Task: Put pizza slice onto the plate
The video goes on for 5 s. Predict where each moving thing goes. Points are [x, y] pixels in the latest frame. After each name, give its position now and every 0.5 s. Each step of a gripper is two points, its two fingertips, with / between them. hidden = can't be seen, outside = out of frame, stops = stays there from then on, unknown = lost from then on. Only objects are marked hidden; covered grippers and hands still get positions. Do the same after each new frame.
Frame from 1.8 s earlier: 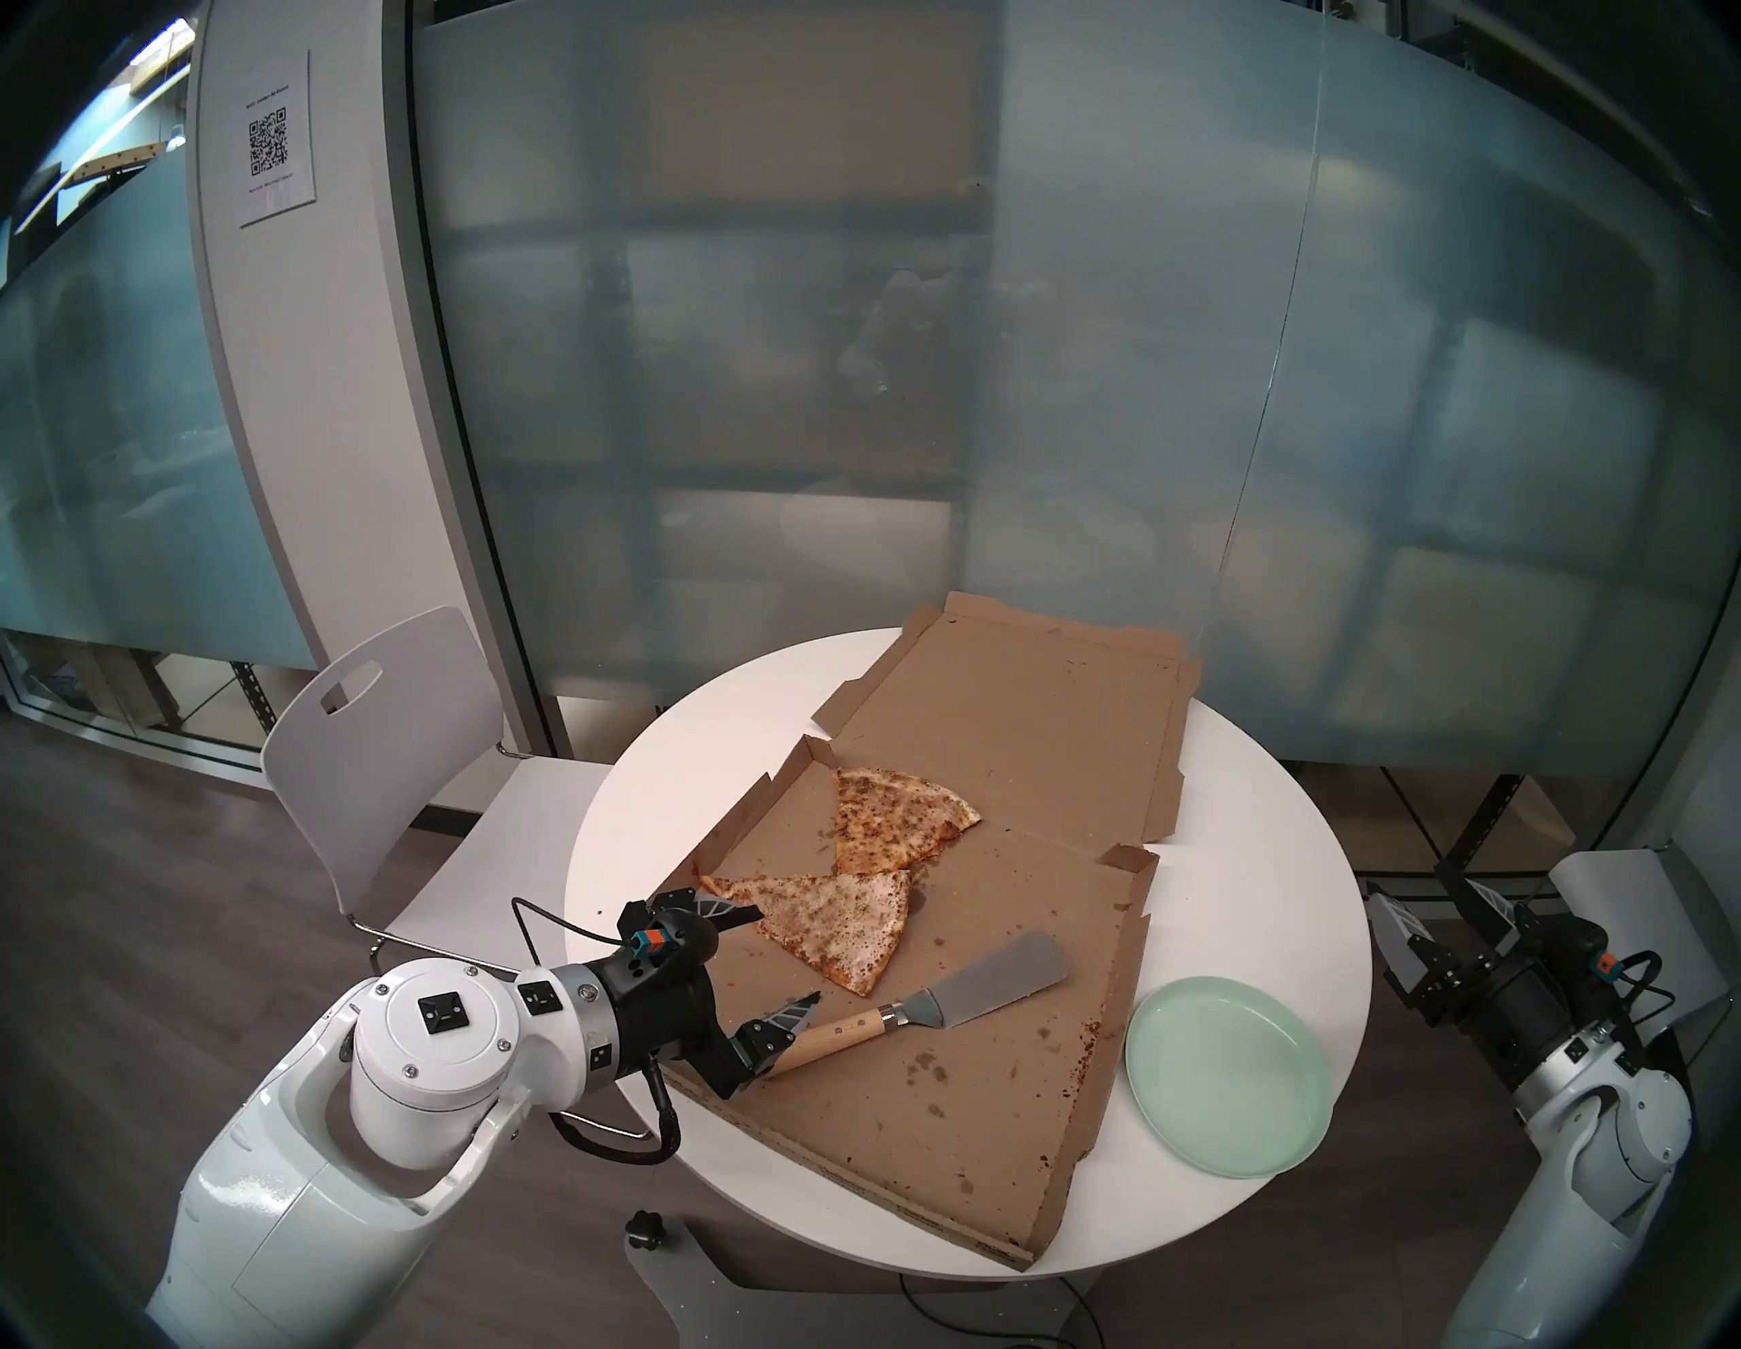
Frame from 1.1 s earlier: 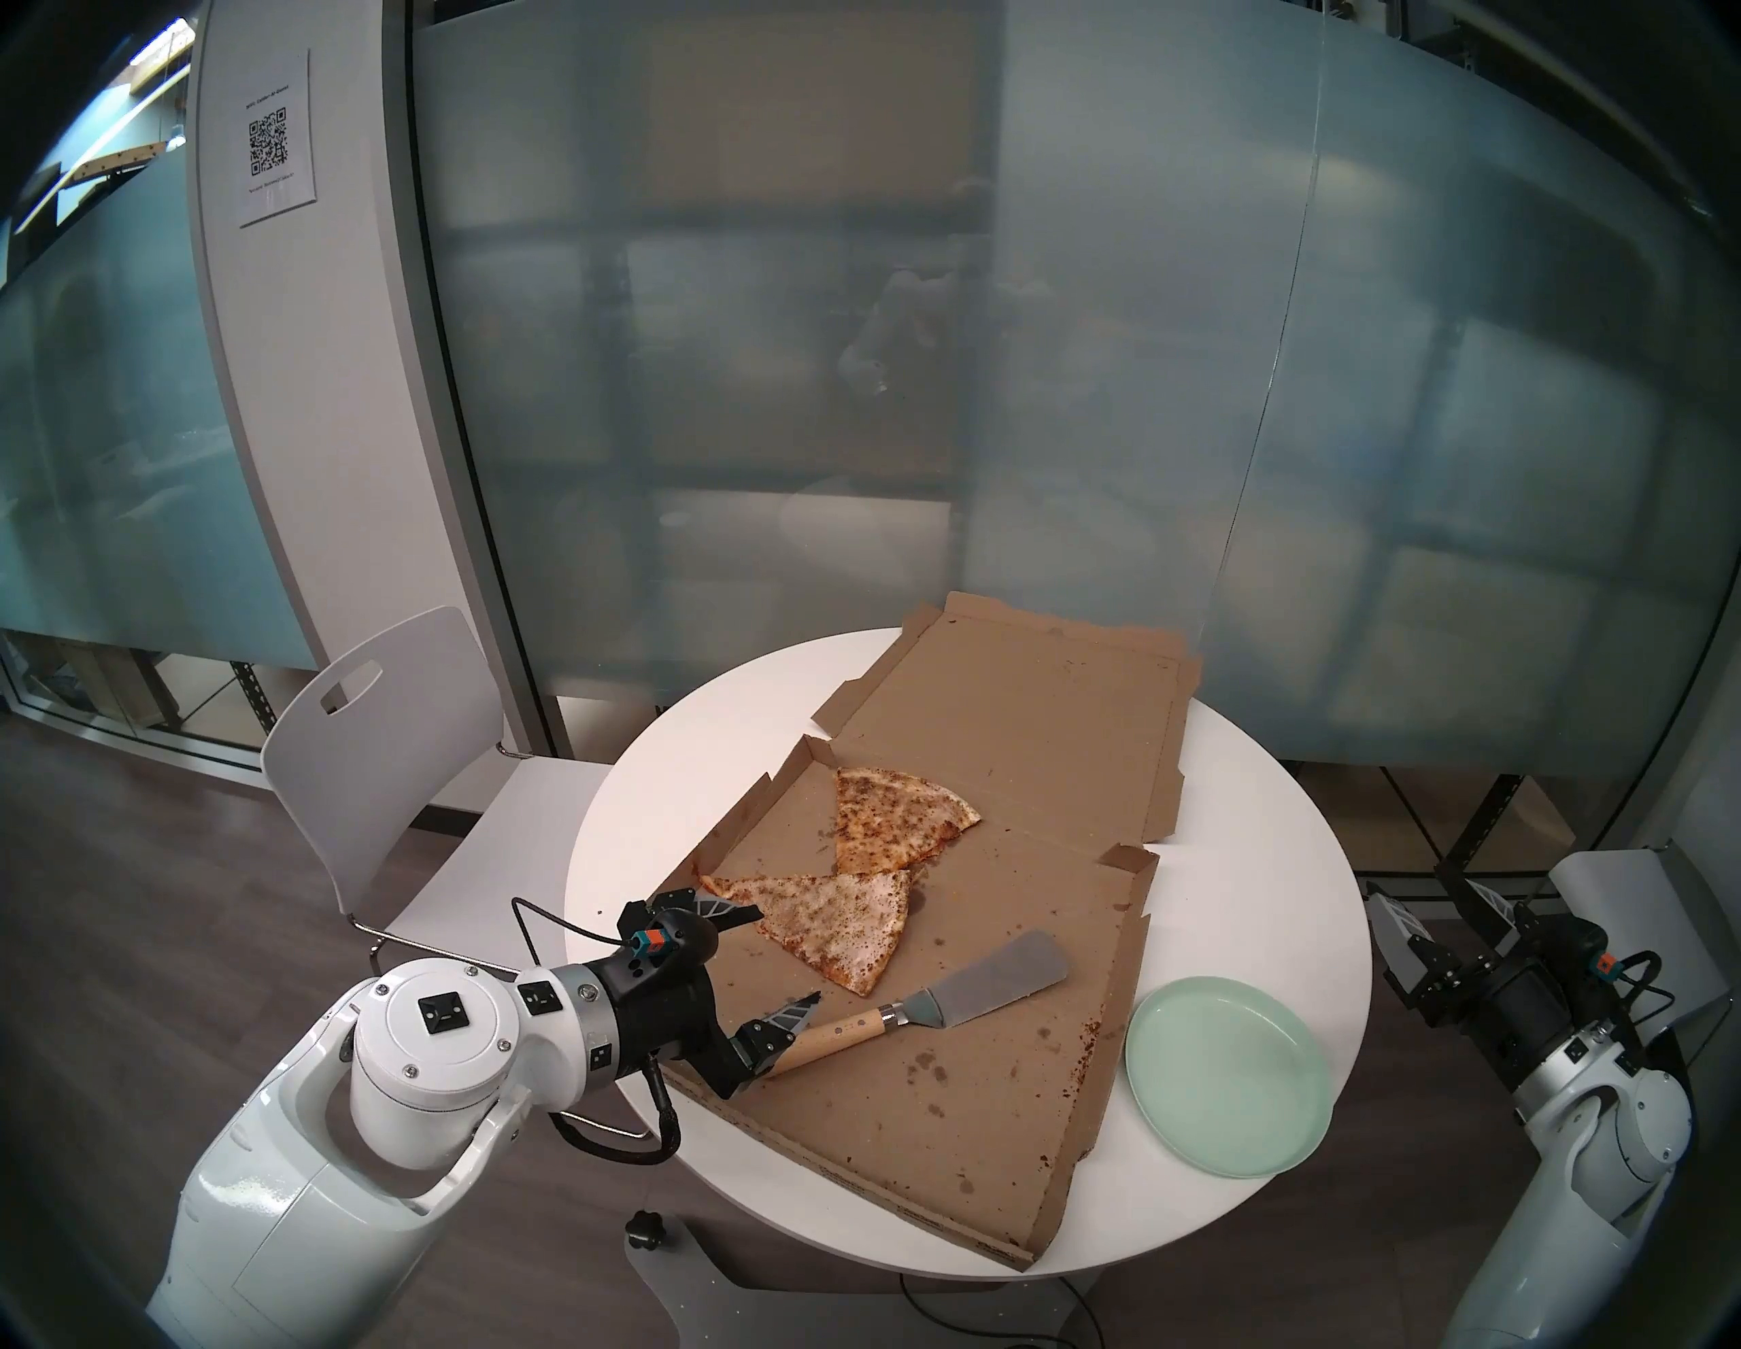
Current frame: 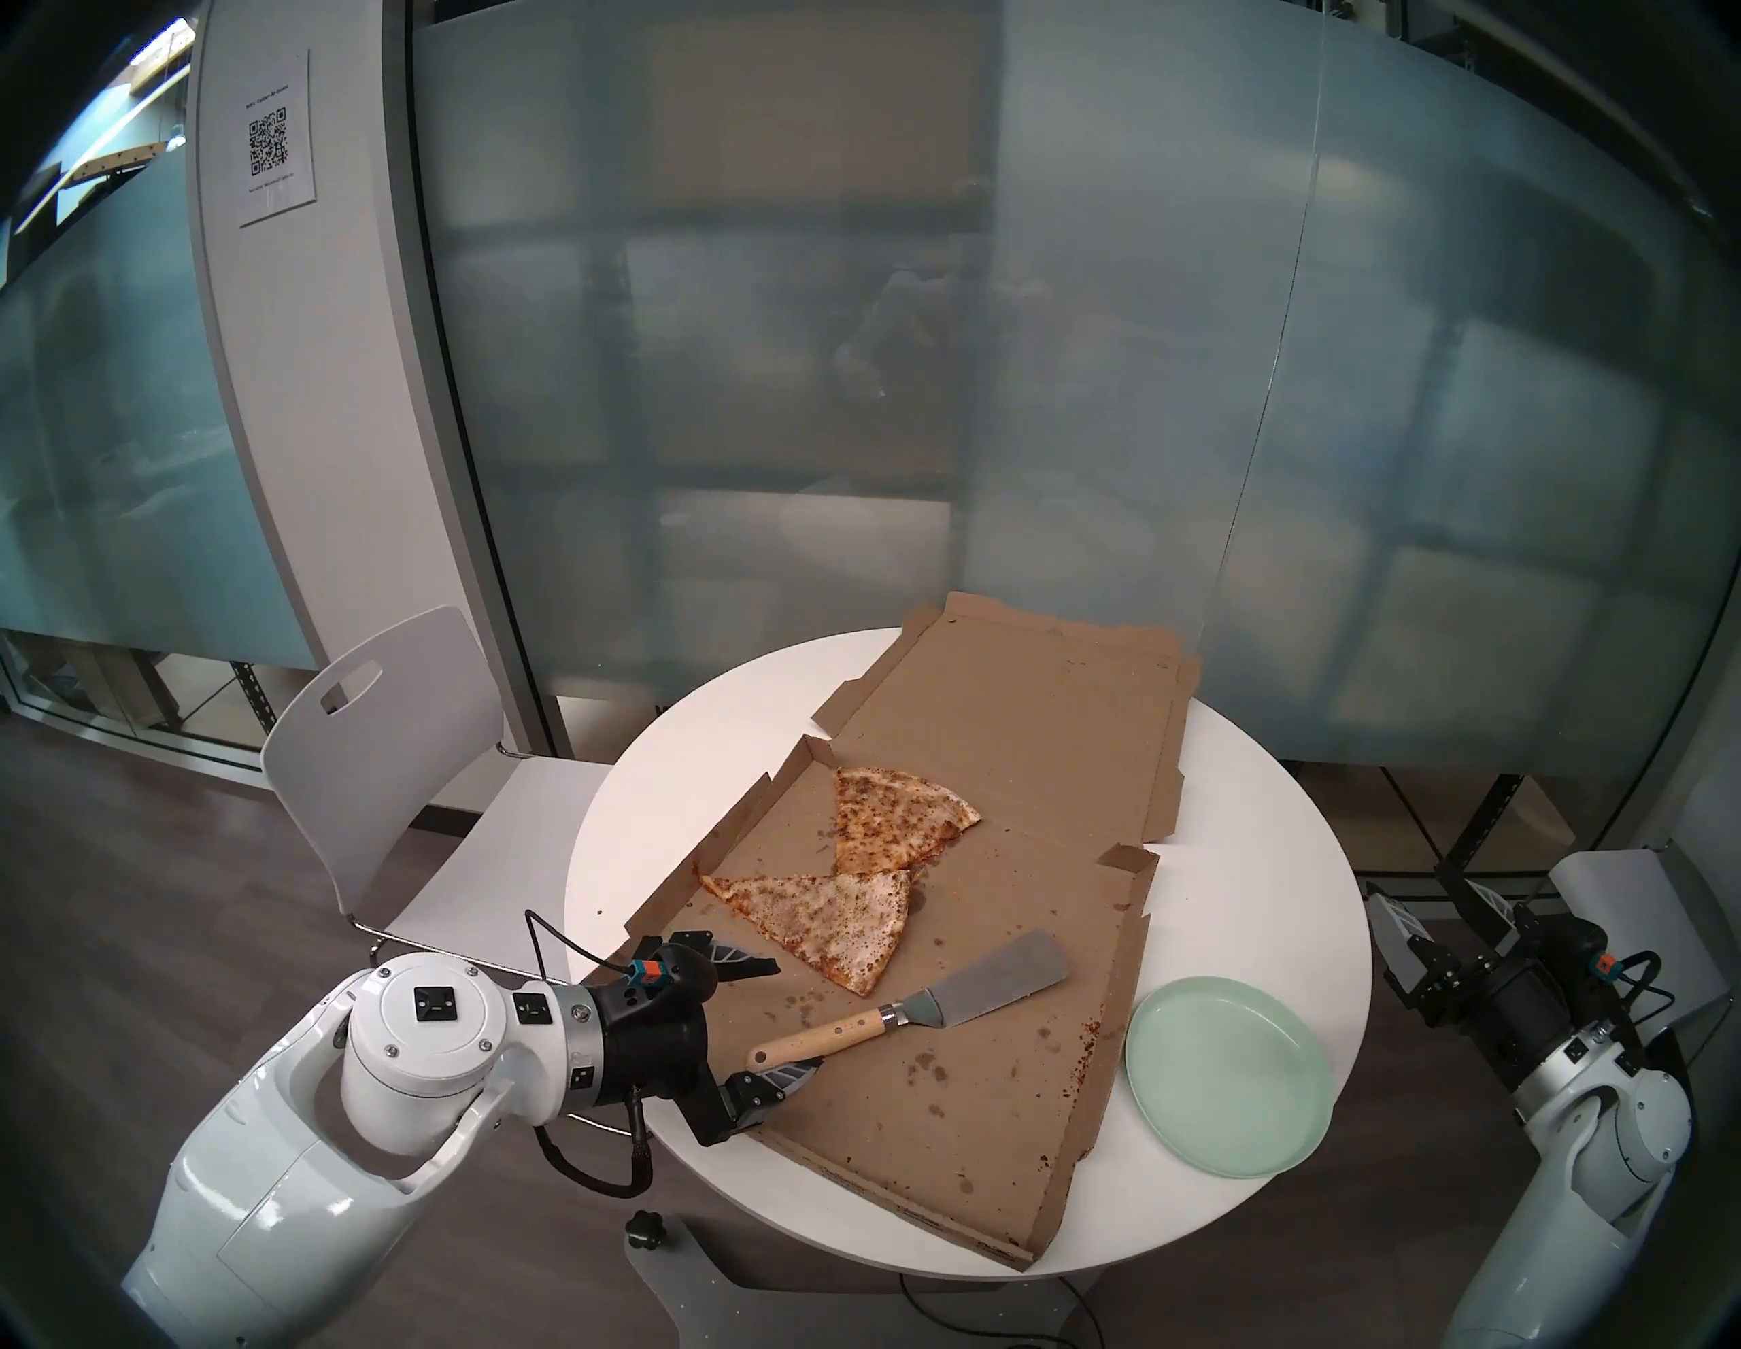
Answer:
metal spatula with wooden handle: [919, 1006] [919, 1006] [919, 1006] [919, 1006] [919, 1006] [919, 1006] [921, 1010] [928, 1017] [928, 1023] [860, 1004] [816, 1042]
robot's left gripper: [777, 970]/[820, 1054] [777, 982]/[813, 1062] [783, 981]/[815, 1059] [801, 987]/[833, 1064] [804, 1000]/[834, 1078] [811, 1015]/[832, 1073] [816, 1030]/[826, 1061] [817, 1031]/[823, 1054] [809, 1034]/[814, 1058] [740, 1016]/[744, 1041] [644, 1038]/[646, 1064]

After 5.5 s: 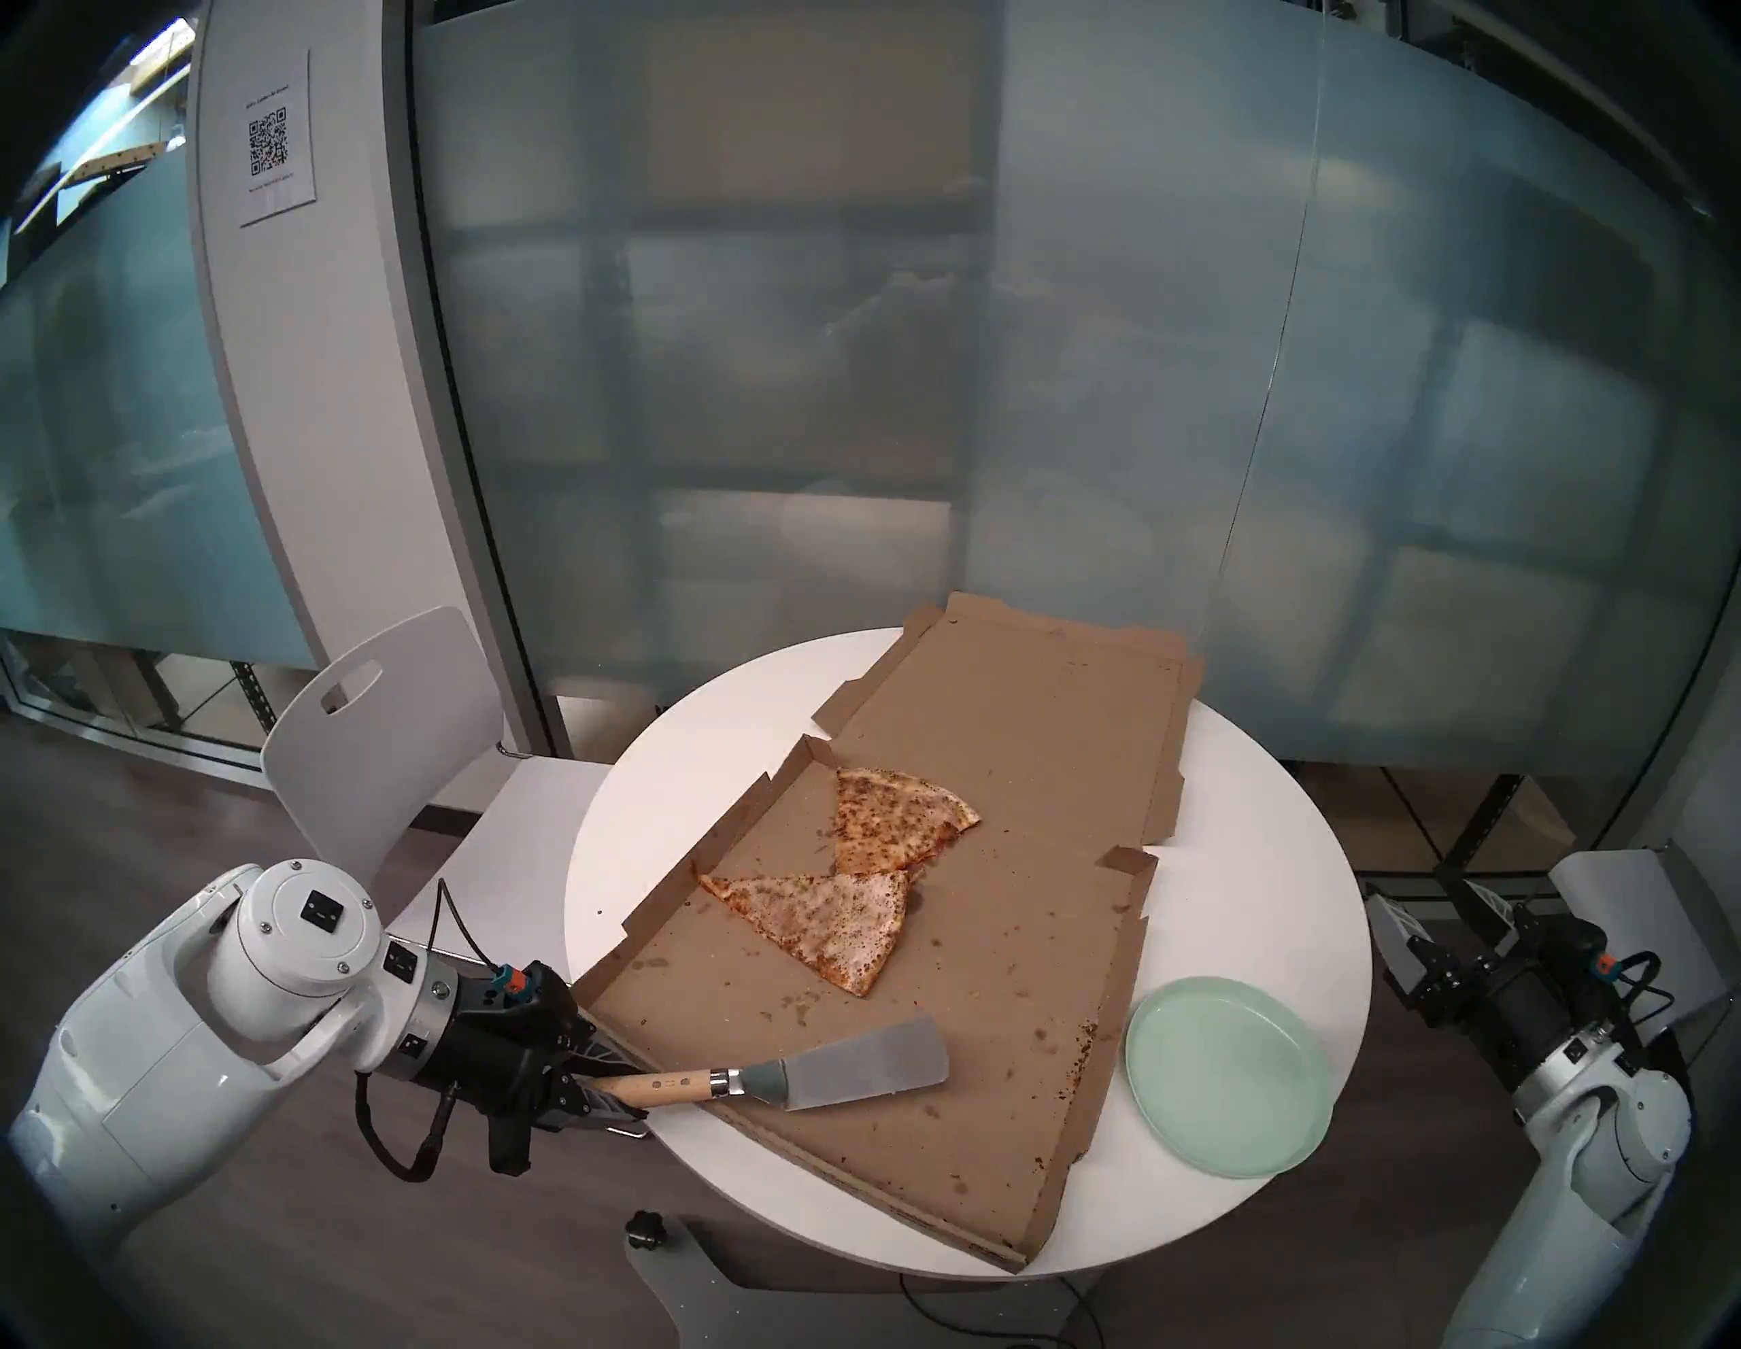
metal spatula with wooden handle: [772, 1080] [756, 1063] [749, 1044] [753, 1028] [763, 1028] [767, 1037] [763, 1031] [755, 1015] [747, 1003] [750, 990] [752, 979]
robot's left gripper: [644, 1082]/[644, 1108] [626, 1055]/[626, 1080] [626, 1040]/[624, 1065] [634, 1007]/[633, 1030] [649, 1008]/[647, 1031] [651, 1024]/[649, 1047] [647, 1013]/[645, 1035] [645, 1005]/[644, 1026] [636, 984]/[636, 1004] [637, 979]/[638, 998] [652, 973]/[654, 993]

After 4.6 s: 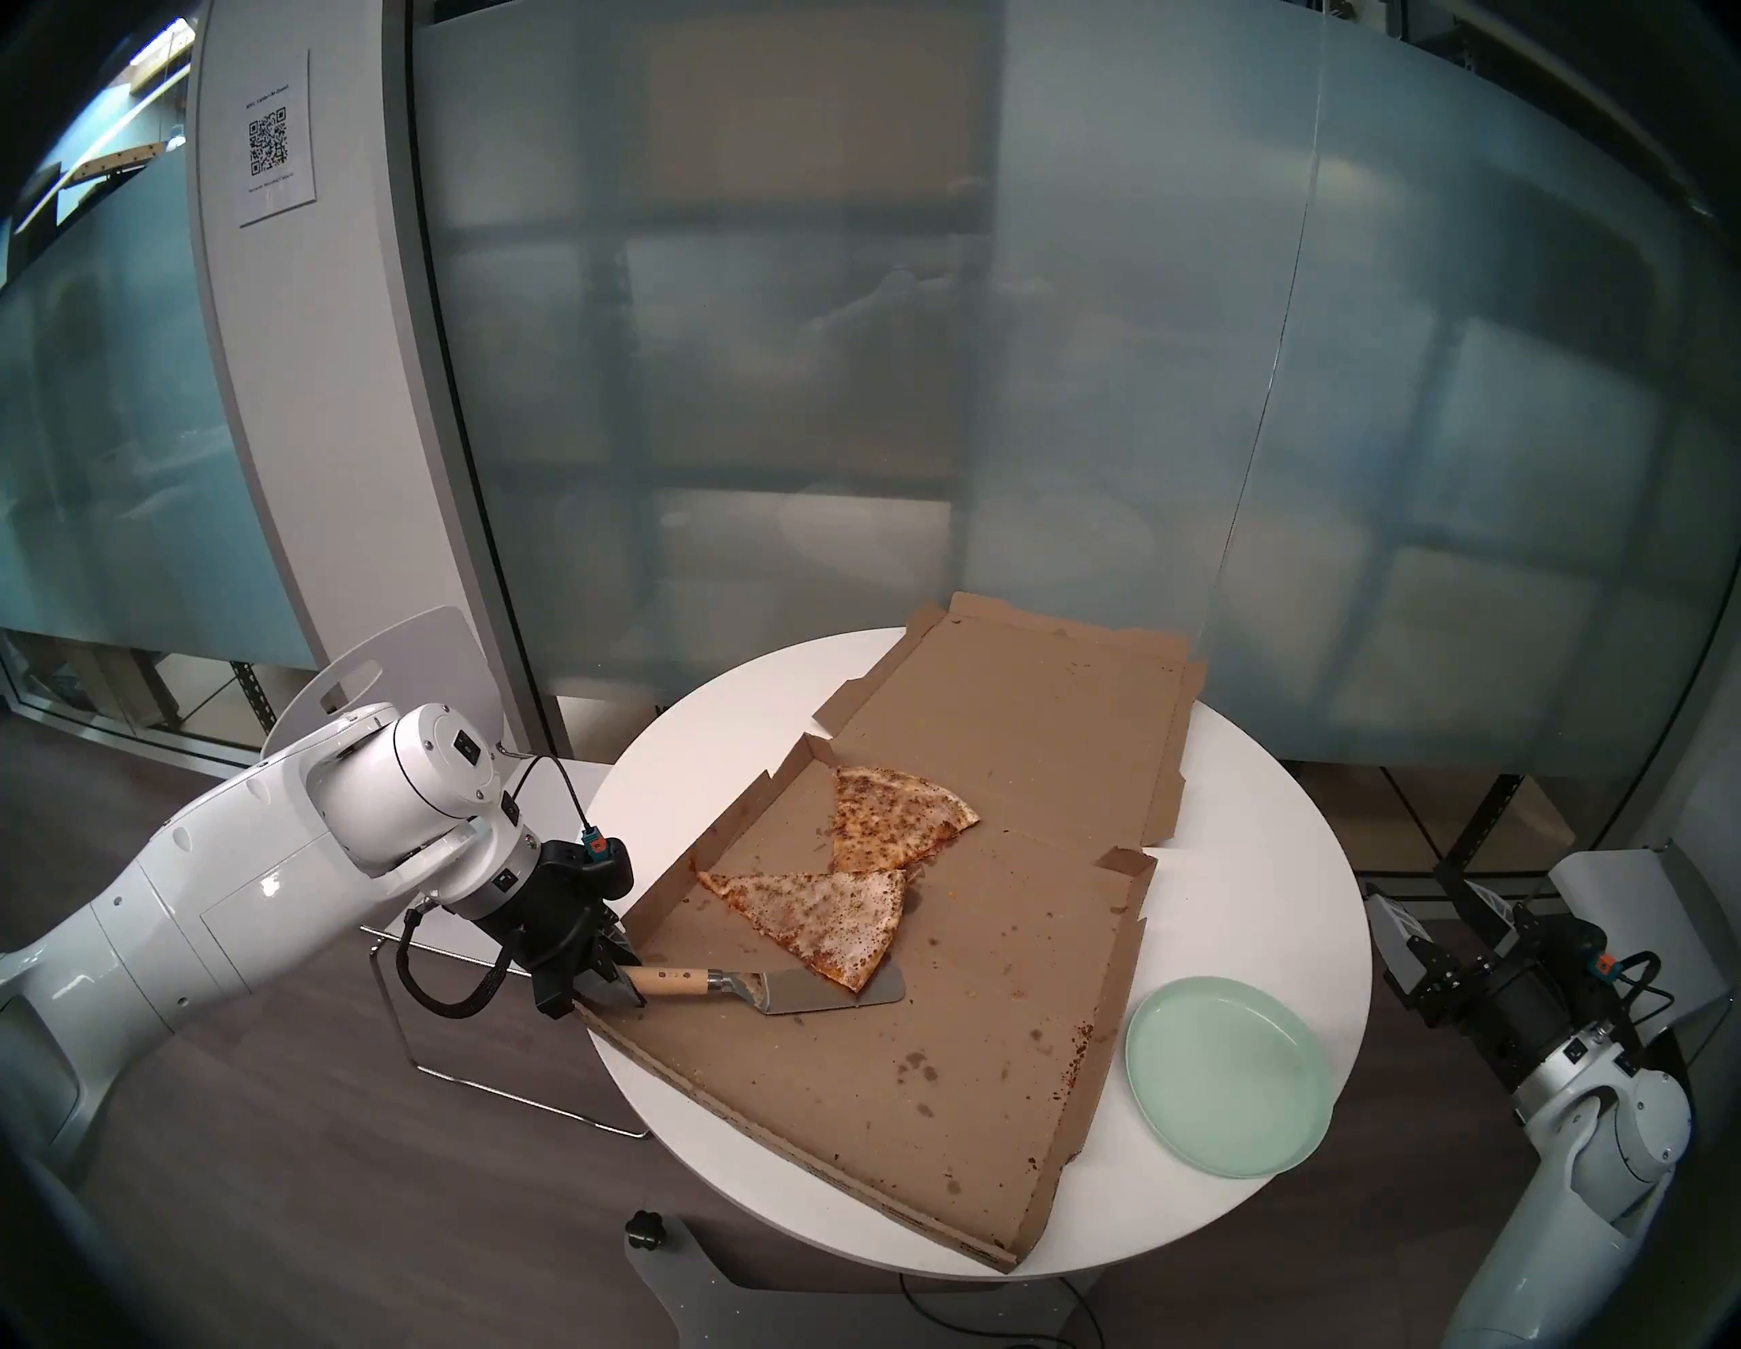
metal spatula with wooden handle: [751, 987] [753, 977] [755, 969] [753, 962] [751, 951] [752, 952] [755, 956] [748, 945] [734, 928] stops
larger cheese pizza slice: [822, 919] [820, 913] [819, 908] [814, 904] [811, 896] [811, 894] [811, 893] [802, 886] [789, 875] stops

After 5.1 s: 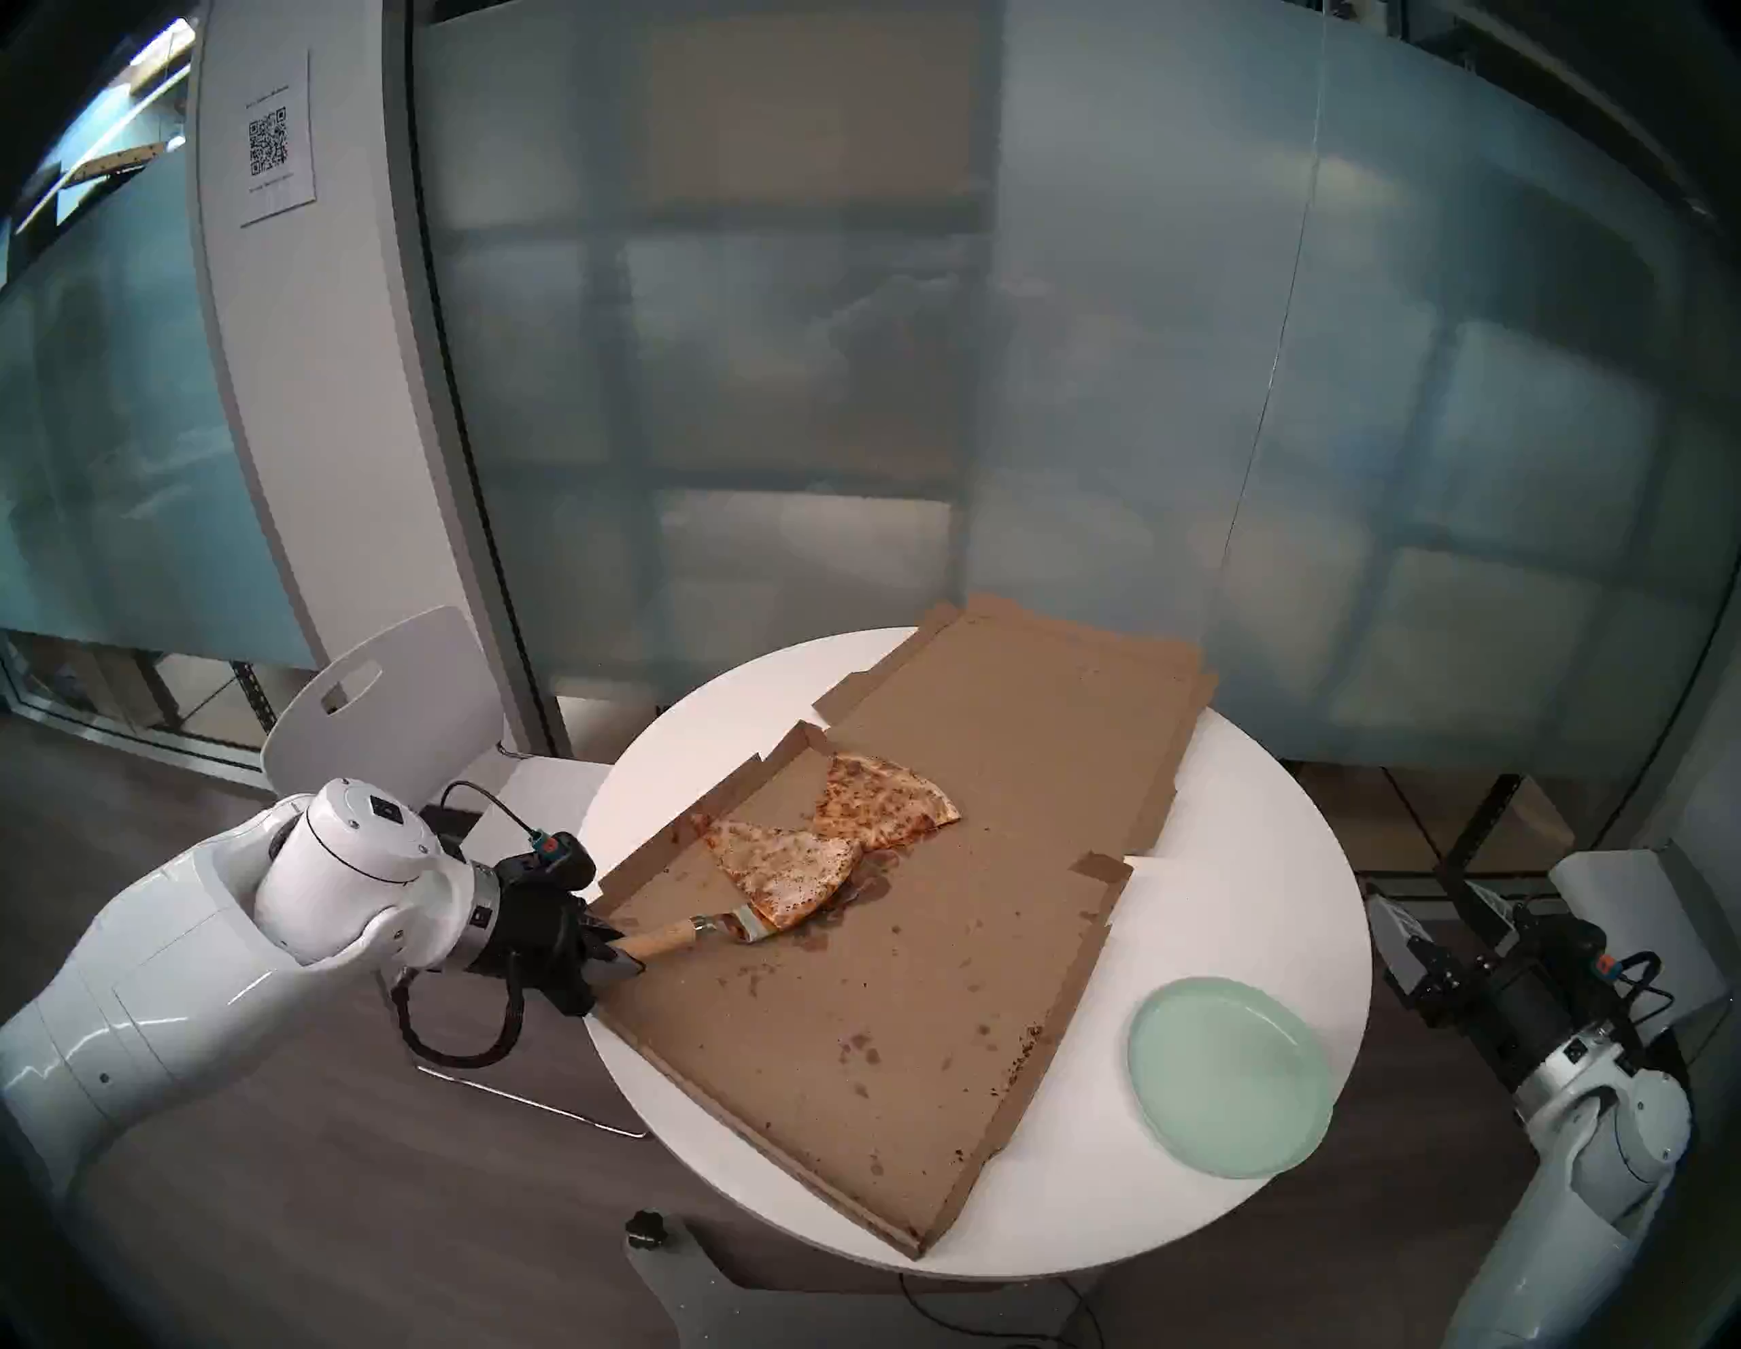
metal spatula with wooden handle: [726, 919] [718, 914] [718, 925] [718, 922] [712, 923] [707, 925] [701, 926] [685, 920] [681, 919] [695, 927] [706, 939]
larger cheese pizza slice: [781, 868] [770, 859] [767, 857] [764, 857] [761, 857] [756, 857] [755, 855] [749, 848] [749, 845] [755, 851] [760, 857]
cardboard pizza box: [909, 897] [895, 892] stops
robot's left gripper: [632, 945]/[642, 960] [627, 945]/[639, 960] [631, 961]/[645, 975] [631, 962]/[645, 976] [622, 966]/[637, 979] [619, 967]/[633, 982] [608, 967]/[622, 985] [584, 960]/[599, 973] [584, 971]/[599, 982] [601, 985]/[616, 996] [608, 996]/[623, 1008]
robot's right gripper: [1435, 877]/[1368, 889] [1435, 877]/[1368, 889] [1435, 877]/[1368, 889] [1435, 877]/[1368, 889] [1435, 877]/[1368, 889] [1435, 877]/[1368, 889] [1435, 877]/[1368, 889] [1435, 877]/[1368, 890] [1435, 877]/[1368, 890] [1429, 877]/[1363, 892] [1319, 900]/[1259, 948]

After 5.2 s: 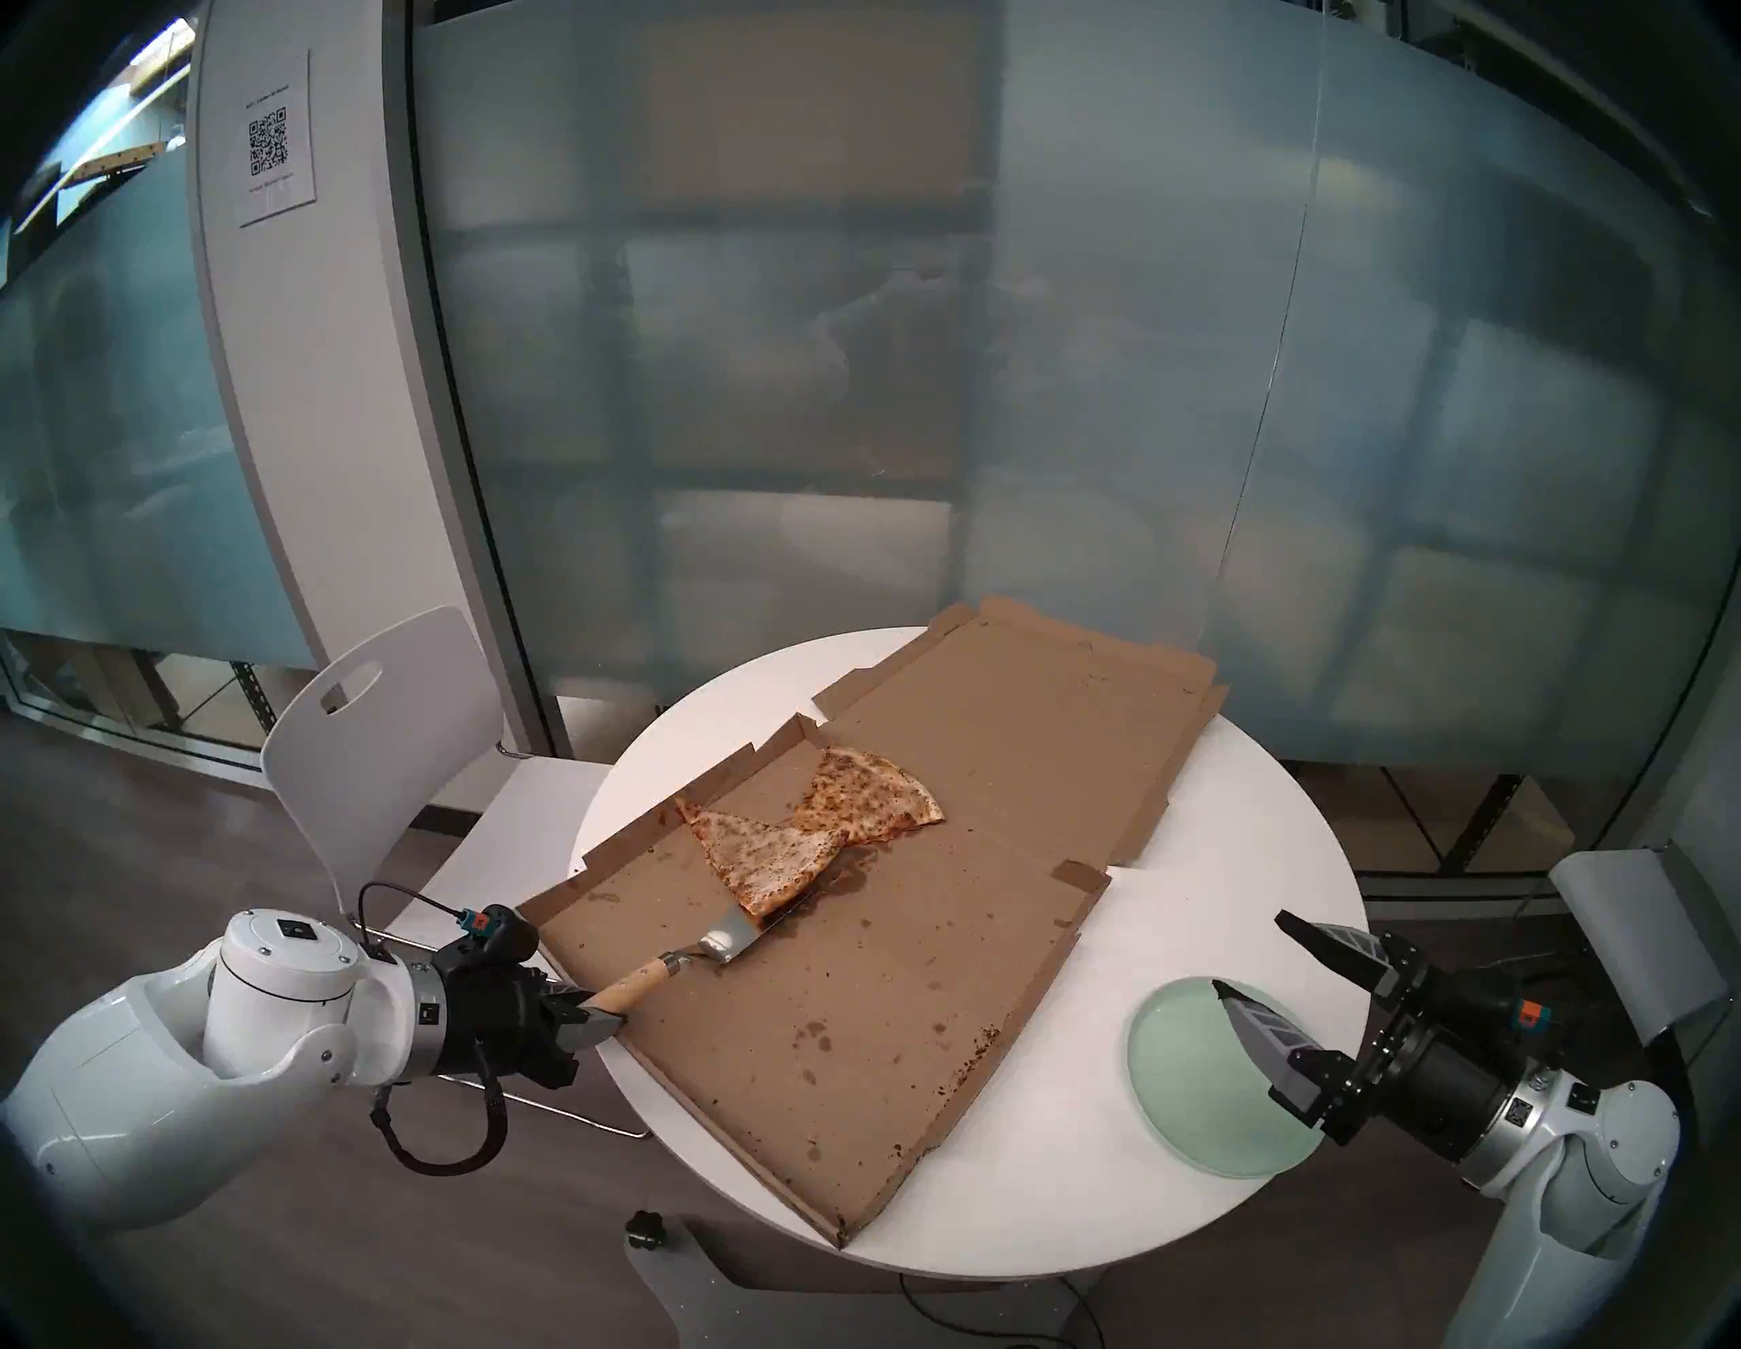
robot's left gripper: [610, 1000]/[625, 1013] [618, 1002]/[633, 1015] [623, 1002]/[638, 1015] [618, 1014]/[633, 1027] [613, 1018]/[628, 1032] [611, 1021]/[626, 1035] [596, 1020]/[611, 1033] [586, 1015]/[602, 1026] [589, 1002]/[605, 1012] [581, 999]/[596, 1010] [569, 1008]/[582, 1020]
robot's right gripper: [1283, 922]/[1224, 980] [1150, 981]/[1091, 1065] [1035, 1021]/[980, 1111] [1002, 1040]/[949, 1123] [971, 1012]/[916, 1092] [968, 1024]/[919, 1103] [975, 1023]/[928, 1103] [977, 1022]/[931, 1102] [978, 1027]/[933, 1109] [980, 1035]/[936, 1118] [976, 1040]/[932, 1125]

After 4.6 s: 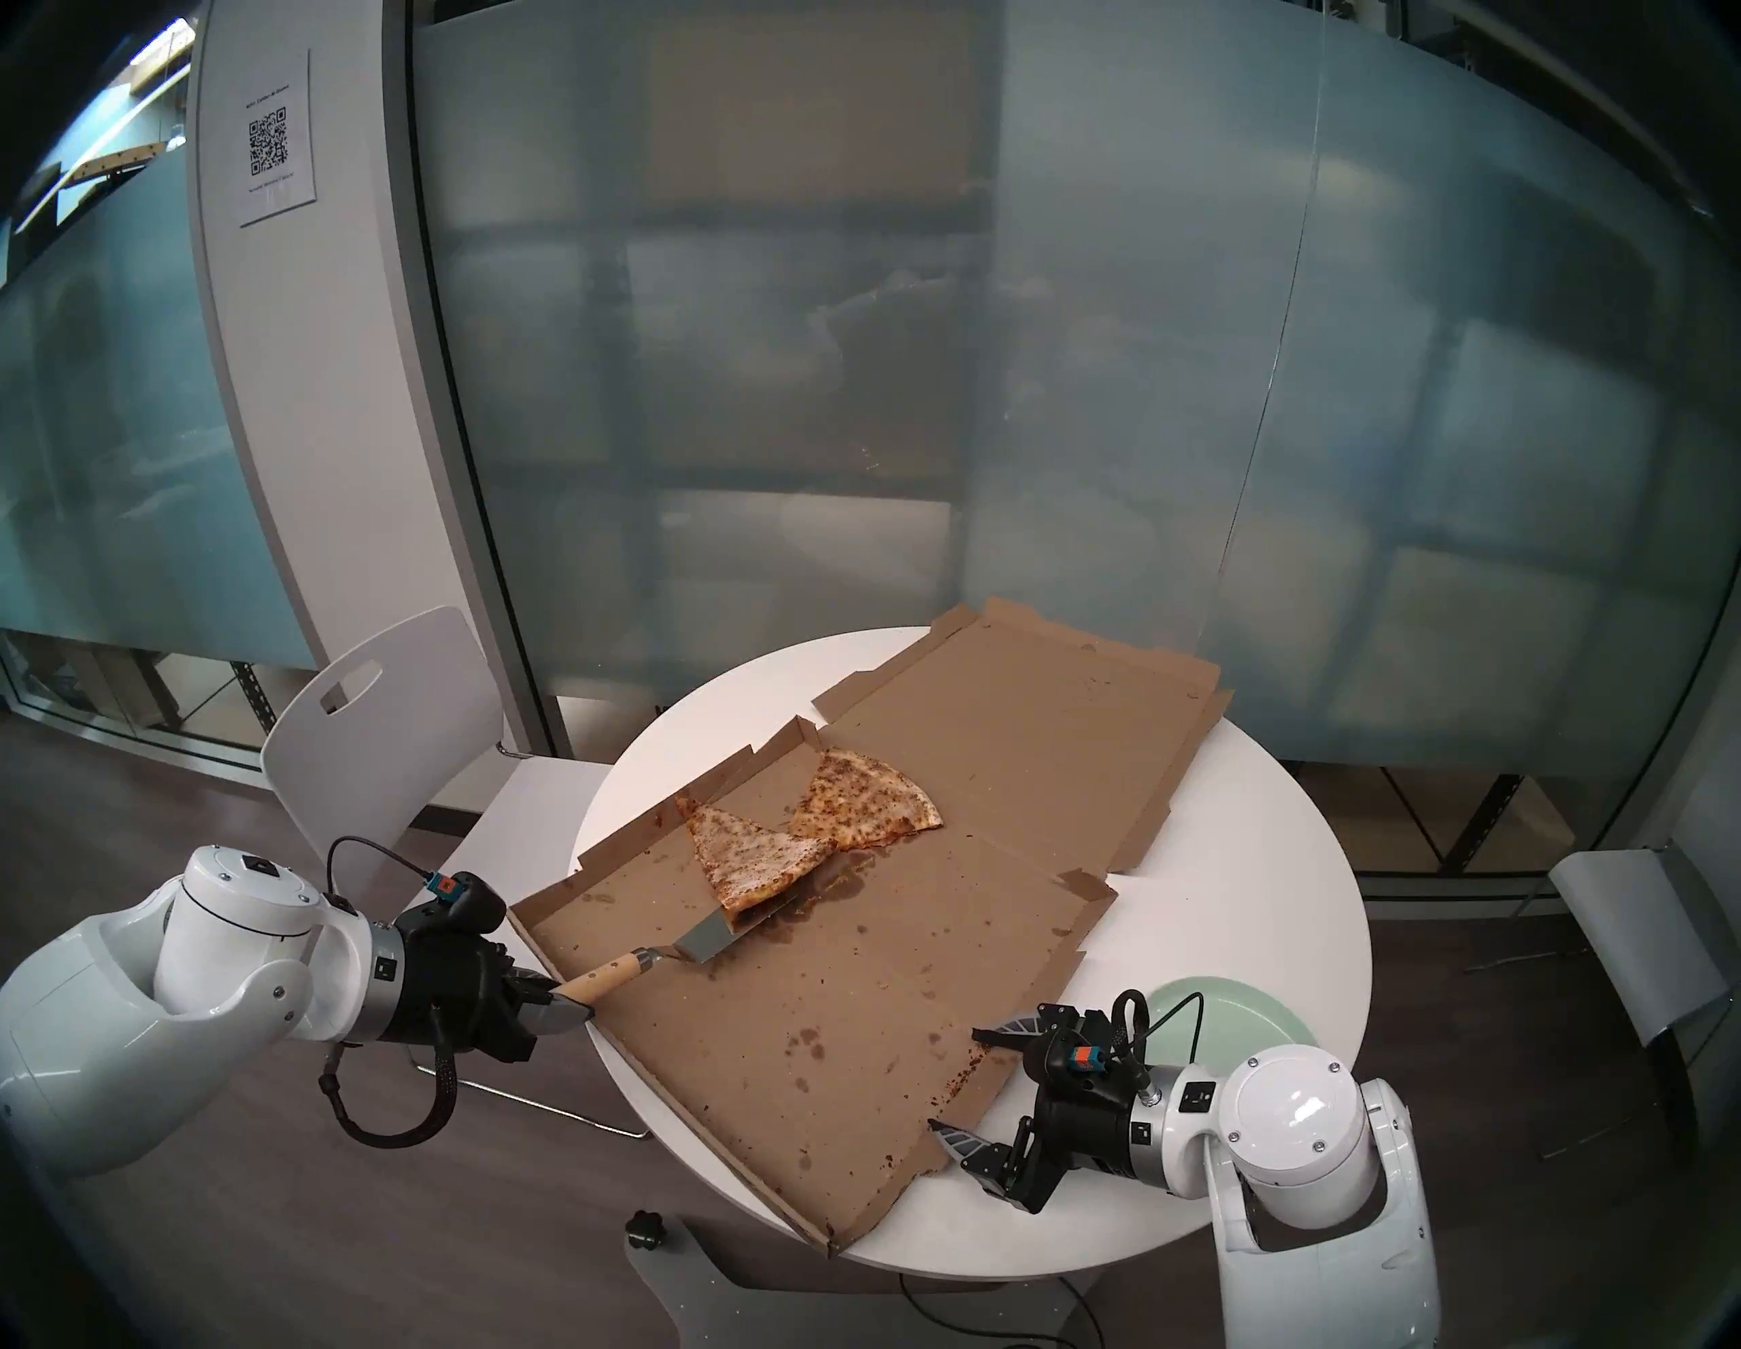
metal spatula with wooden handle: [683, 944] [680, 965] [684, 941] [688, 936] [691, 925] [694, 914] [681, 901] [682, 893] stops
robot's left gripper: [577, 994]/[592, 1006] [567, 1015]/[581, 1027] [580, 975]/[594, 986] [583, 977]/[596, 989] [585, 961]/[599, 972] [587, 956]/[600, 967] [572, 940]/[585, 951] [576, 937]/[590, 948] [587, 932]/[601, 942] stops

